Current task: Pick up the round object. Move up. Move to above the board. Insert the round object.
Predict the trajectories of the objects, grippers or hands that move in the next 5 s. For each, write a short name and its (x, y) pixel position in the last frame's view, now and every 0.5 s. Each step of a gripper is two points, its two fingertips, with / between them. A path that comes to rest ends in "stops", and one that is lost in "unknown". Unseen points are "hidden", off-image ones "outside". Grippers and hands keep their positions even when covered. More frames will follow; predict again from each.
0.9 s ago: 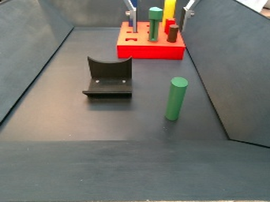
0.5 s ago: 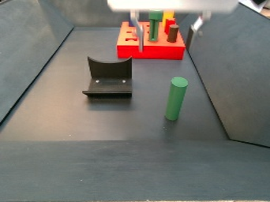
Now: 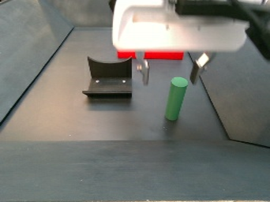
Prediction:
green cylinder: (176, 99) (176, 99) (168, 97) (168, 94) (169, 91) (173, 78) (181, 63) (191, 38) (200, 8) (183, 3) hidden
gripper: (148, 82)/(189, 82) (151, 93)/(188, 92) (161, 94)/(177, 93) (163, 93)/(179, 93) (161, 91)/(178, 91) (164, 72)/(183, 73) (171, 57)/(193, 58) (180, 28)/(207, 30) outside outside outside

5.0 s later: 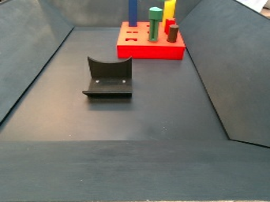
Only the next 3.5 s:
green cylinder: hidden hidden hidden hidden (144, 2) (152, 7) (154, 15) (153, 22)
gripper: outside outside outside outside outside (148, 6)/(159, 5) (148, 12)/(158, 11) (146, 19)/(156, 19)

